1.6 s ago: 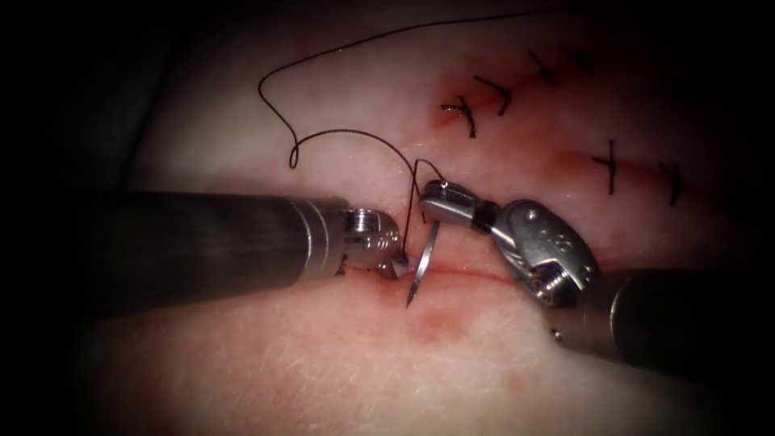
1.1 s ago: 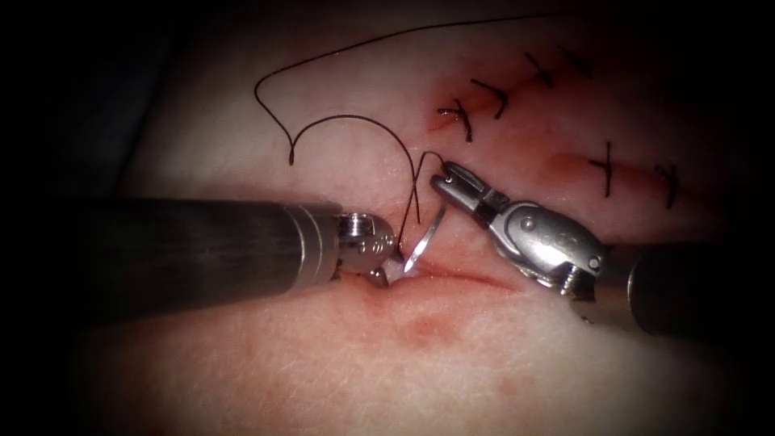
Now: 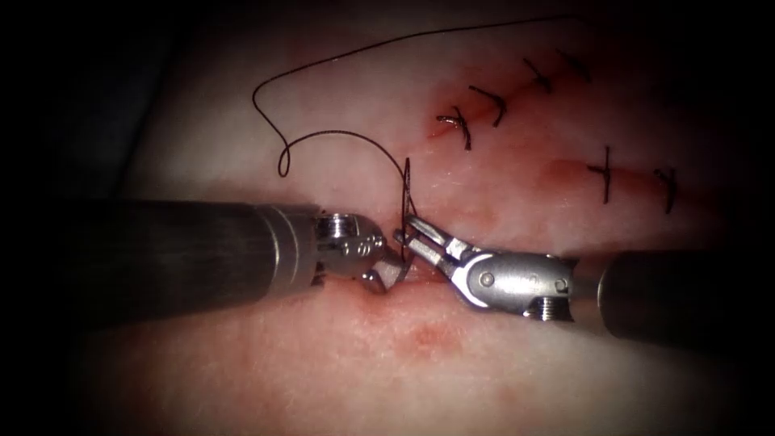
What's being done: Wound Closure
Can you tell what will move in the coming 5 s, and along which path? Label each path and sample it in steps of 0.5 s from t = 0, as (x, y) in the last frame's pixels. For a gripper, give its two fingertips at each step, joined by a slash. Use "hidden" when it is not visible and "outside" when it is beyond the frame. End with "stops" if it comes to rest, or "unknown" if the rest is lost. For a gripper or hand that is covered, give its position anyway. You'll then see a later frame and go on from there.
curved suture needle: (406, 240) (408, 233) (412, 227) (418, 223) (424, 219) (425, 223) (427, 225) (429, 226) (423, 240) (412, 254) (403, 264)
left gripper: (404, 268)/(387, 288) (396, 282)/(387, 308) (390, 297)/(387, 326) (395, 312)/(393, 333) (400, 327)/(398, 339) (401, 326)/(398, 336) (398, 328)/(397, 338) (396, 329)/(395, 340) (390, 333)/(389, 343) (383, 339)/(380, 346) (373, 345)/(369, 351)
right gripper: (409, 219)/(396, 235) (412, 209)/(399, 226) (415, 199)/(403, 215) (418, 186)/(407, 201) (421, 173)/(412, 188) (423, 169)/(412, 183) (426, 175)/(415, 187) (429, 182)/(418, 191) (423, 194)/(411, 203) (414, 208)/(401, 218) (406, 220)/(391, 229)

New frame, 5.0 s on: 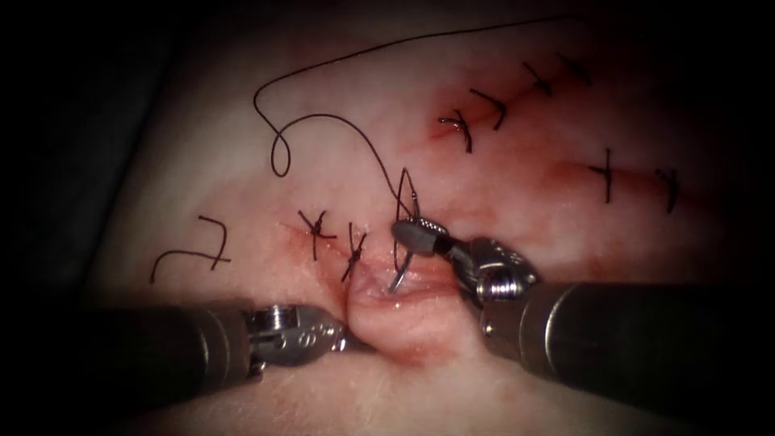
curved suture needle: (403, 264) (380, 285) (357, 306) (381, 289) (418, 256) (427, 249) (424, 262) (421, 275) (400, 290) (368, 315) (324, 347)
left gripper: (373, 345)/(369, 351) (372, 341)/(369, 349) (372, 337)/(368, 347) (350, 306)/(348, 326) (367, 271)/(360, 319) (399, 272)/(390, 319) (408, 278)/(400, 310) (417, 284)/(410, 302) (404, 303)/(396, 318) (371, 328)/(362, 346) (302, 368)/(291, 391)
right gripper: (406, 220)/(391, 229) (387, 240)/(363, 256) (368, 259)/(335, 283) (389, 236)/(368, 266) (453, 213)/(438, 241) (479, 213)/(470, 237) (476, 223)/(468, 243) (472, 233)/(465, 248) (463, 242)/(456, 253) (451, 250)/(444, 257) (456, 245)/(450, 251)

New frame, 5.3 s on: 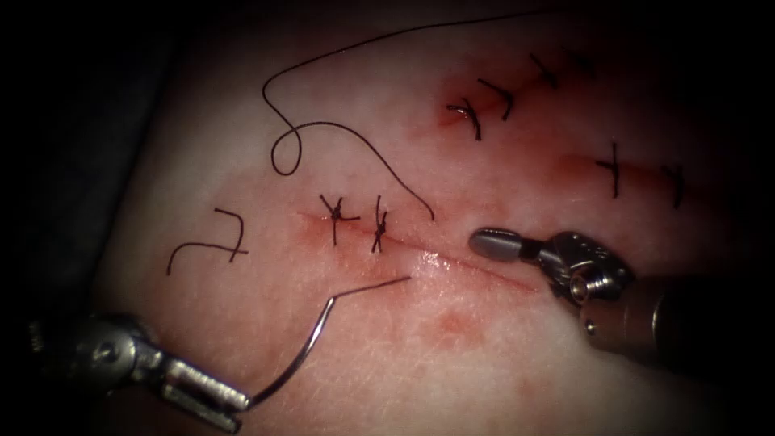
curved suture needle: (297, 361) (246, 320) (174, 279) (170, 272) (169, 266) (181, 266) (193, 265) (205, 242) (219, 222) (239, 219) (245, 216)
long black suture thread: (354, 133) (350, 137) (339, 144) (337, 145) (336, 152) (337, 180) (338, 207) (339, 202) (342, 199) (349, 212) (343, 255)
left gripper: (249, 402)/(237, 428) (203, 365)/(193, 394) (116, 321)/(110, 356) (118, 310)/(113, 343) (126, 301)/(122, 333) (162, 304)/(159, 330) (197, 306)/(196, 328) (211, 282)/(210, 305) (226, 262)/(225, 286) (246, 258)/(246, 282) (252, 257)/(252, 280)
right gripper: (476, 233)/(470, 241) (457, 239)/(443, 287) (417, 251)/(398, 309) (399, 261)/(388, 292) (383, 280)/(379, 293) (375, 335)/(371, 364) (367, 390)/(363, 434) (384, 307)/(377, 363) (396, 257)/(388, 311) (392, 339)/(389, 349) (383, 420)/(383, 421)

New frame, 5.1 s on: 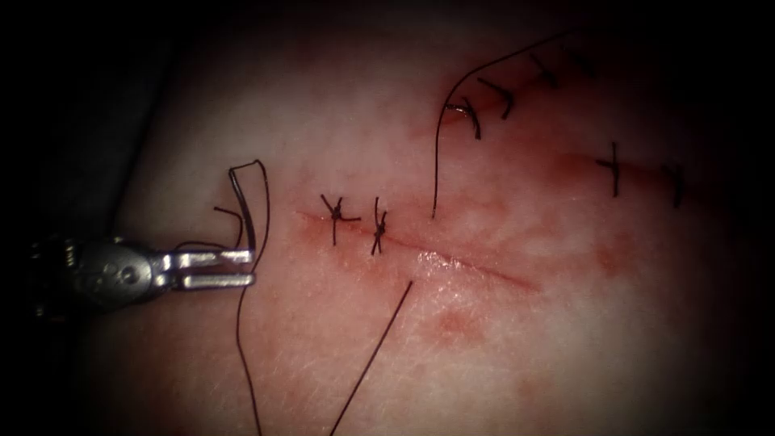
long black suture thread: (341, 264) (341, 264) (340, 264) (337, 279) (327, 285) (327, 285) (323, 288) (313, 297) (311, 299) (311, 299) (303, 303)
right gripper: (381, 434)/(381, 434) (391, 337)/(404, 406) (387, 268)/(389, 294) (378, 405)/(379, 417) outside (384, 280)/(400, 343) (391, 319)/(396, 340) outside outside (389, 280)/(407, 338) (381, 346)/(385, 357)

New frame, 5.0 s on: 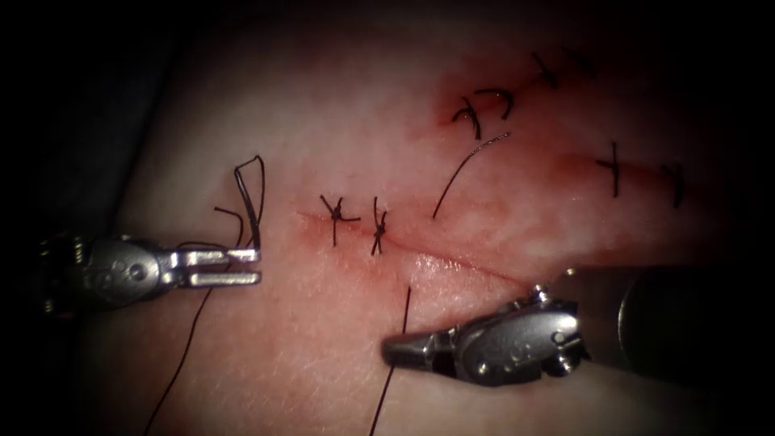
curved suture needle: (252, 213) (252, 213) (255, 213) (257, 213) (257, 213) (260, 205) (279, 166) (314, 124) (355, 99) (369, 109) (382, 119)
long black suture thread: (303, 303) (303, 305) (303, 305) (303, 305) (303, 305) (301, 304) (295, 296) (286, 281) (279, 265) stops
left gripper: (259, 256)/(260, 277) (259, 256)/(260, 277) (263, 256)/(265, 277) (265, 256)/(266, 278) (265, 257)/(266, 279) (271, 246)/(272, 268) (297, 192)/(300, 213) (341, 137)/(344, 155) (383, 138)/(382, 158) (385, 228)/(375, 259) (388, 319)/(369, 360)
right gripper: (381, 346)/(385, 357) (394, 358)/(409, 420) (456, 229)/(443, 276) (471, 154)/(448, 189) (454, 144)/(434, 170) (432, 159)/(424, 170) (436, 152)/(416, 187) (481, 161)/(456, 214) (545, 184)/(525, 243) (545, 192)/(525, 252) (546, 200)/(526, 261)

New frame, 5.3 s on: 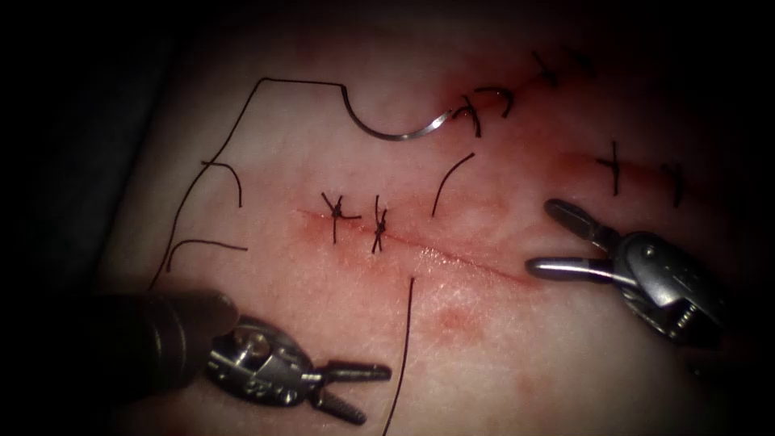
left gripper: (390, 373)/(364, 420) (405, 401)/(392, 426) (414, 430)/(409, 434) (412, 405)/(406, 411) (417, 366)/(410, 381) (418, 350)/(412, 366) (391, 291)/(362, 406) (365, 314)/(356, 432) (365, 356)/(355, 434) (373, 394)/(359, 434) (380, 429)/(368, 434)
right gripper: (546, 205)/(527, 266) (547, 209)/(527, 270) (542, 219)/(521, 280) (477, 248)/(463, 314) (405, 274)/(399, 344) (372, 287)/(367, 312) (390, 261)/(385, 273) (408, 219)/(402, 232) (411, 200)/(405, 214) (412, 194)/(406, 208) (412, 192)/(406, 206)

